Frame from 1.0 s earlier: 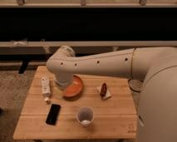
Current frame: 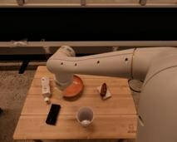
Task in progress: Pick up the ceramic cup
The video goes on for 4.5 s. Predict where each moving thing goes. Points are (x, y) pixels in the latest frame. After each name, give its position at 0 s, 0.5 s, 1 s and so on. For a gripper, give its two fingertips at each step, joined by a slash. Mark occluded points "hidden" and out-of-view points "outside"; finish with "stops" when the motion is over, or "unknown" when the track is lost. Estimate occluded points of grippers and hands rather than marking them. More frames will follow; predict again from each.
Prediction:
white ceramic cup: (85, 117) (85, 117) (85, 117) (85, 117) (85, 117) (85, 117) (85, 117) (86, 116) (86, 114) (85, 111)
robot's right gripper: (58, 99)/(69, 84) (58, 99)/(69, 84) (58, 99)/(69, 84) (60, 99)/(71, 84) (76, 103)/(87, 88) (83, 109)/(95, 95) (84, 112)/(96, 100) (85, 115)/(97, 103) (88, 112)/(92, 108) (89, 107)/(90, 106)

